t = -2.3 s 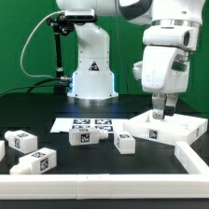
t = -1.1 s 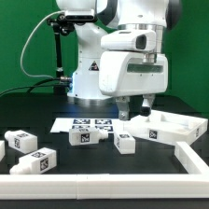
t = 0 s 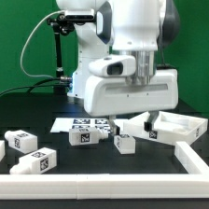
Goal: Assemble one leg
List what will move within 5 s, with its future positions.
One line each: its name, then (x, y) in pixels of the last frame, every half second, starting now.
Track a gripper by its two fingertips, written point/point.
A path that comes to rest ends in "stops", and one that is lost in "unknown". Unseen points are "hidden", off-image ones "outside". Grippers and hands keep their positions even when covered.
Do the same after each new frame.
white table leg with tags: (124, 141) (126, 141) (126, 131) (119, 111) (102, 101) (68, 113) (55, 127) (51, 130) stops
gripper: (118, 133)/(145, 130) (119, 148)/(145, 143) (127, 147)/(138, 145) (107, 103)/(119, 102) (104, 104)/(115, 103) (60, 121)/(71, 120) (46, 133)/(58, 132) (40, 133)/(64, 131) (72, 115)/(100, 115) (79, 115)/(108, 114) (102, 110)/(131, 110)

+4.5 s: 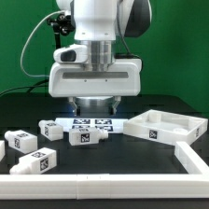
white square tabletop: (166, 127) (166, 127) (166, 127) (166, 127) (166, 127) (163, 126) (159, 125) (153, 118) (145, 110) (137, 103) (126, 100)
gripper: (79, 115)/(108, 114) (102, 110)/(131, 110) (115, 113)/(142, 112) (121, 112)/(148, 112) (129, 114)/(153, 116) (128, 121)/(148, 123) (135, 122)/(138, 123) (118, 105)/(121, 104) (115, 102)/(117, 102) (94, 99)/(96, 99) (89, 109)/(92, 108)

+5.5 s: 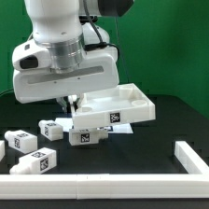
white square tabletop: (112, 106) (122, 127) (130, 136) (138, 151) (146, 160) (146, 162) stops
gripper: (70, 111)/(72, 111) (76, 129)/(79, 128) (83, 136)/(86, 136) (90, 150)/(93, 150) (99, 160)/(102, 160) (98, 165)/(102, 165) (84, 165)/(116, 165) (83, 136)/(119, 138) (82, 135)/(118, 137) (72, 110)/(105, 111) (64, 111)/(95, 107)

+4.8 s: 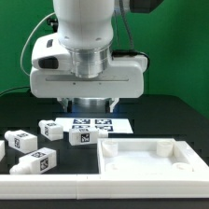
white table leg with tags: (22, 141) (22, 141) (22, 141) (22, 141) (22, 141) (22, 141) (22, 141) (20, 141) (18, 141) (16, 141) (15, 141)
gripper: (71, 111)/(104, 111) (63, 112)/(94, 105) (47, 109)/(76, 102) (47, 110)/(75, 103) (47, 115)/(75, 109) (39, 115)/(67, 108) (42, 120)/(70, 113) (41, 126)/(68, 119) (43, 128)/(70, 120) (36, 130)/(63, 123) (44, 128)/(56, 125)

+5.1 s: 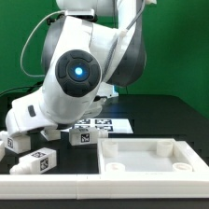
white table leg with tags: (50, 131) (58, 103) (73, 97) (83, 98) (102, 99) (130, 100) (158, 113) (169, 125) (179, 137) (182, 142) (185, 146)
gripper: (44, 128)/(56, 125) (51, 99)/(63, 96) (56, 94)/(69, 92) (78, 87)/(93, 86) (116, 81)/(132, 79) (116, 82)/(133, 81) (151, 98)/(169, 97) (161, 105)/(178, 104) (170, 122)/(186, 121) (175, 127)/(191, 126) (175, 134)/(191, 133)

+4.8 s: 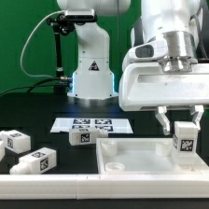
gripper: (175, 133)/(191, 133) (174, 134)/(190, 133) (163, 126)/(201, 124) (169, 137)/(207, 134) (168, 139)/(201, 137) (176, 138)/(194, 139) (185, 137)/(195, 141) (173, 135)/(205, 138) (164, 137)/(204, 137) (174, 138)/(193, 139) (175, 138)/(191, 141)

